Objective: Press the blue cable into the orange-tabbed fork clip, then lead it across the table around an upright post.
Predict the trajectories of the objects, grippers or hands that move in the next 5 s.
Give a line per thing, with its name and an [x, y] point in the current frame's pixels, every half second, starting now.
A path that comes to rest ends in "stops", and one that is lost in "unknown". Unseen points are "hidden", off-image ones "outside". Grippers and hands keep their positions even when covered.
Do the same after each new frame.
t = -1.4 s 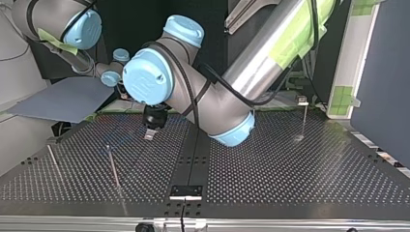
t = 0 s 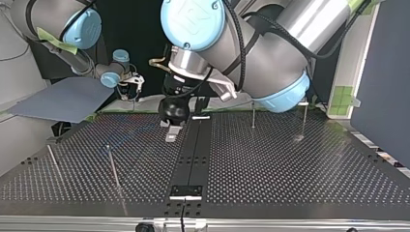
robot's left gripper: [169, 133] [171, 120] [182, 112] [187, 104] [194, 95] [200, 86] [206, 76] [213, 65] [221, 56] stops

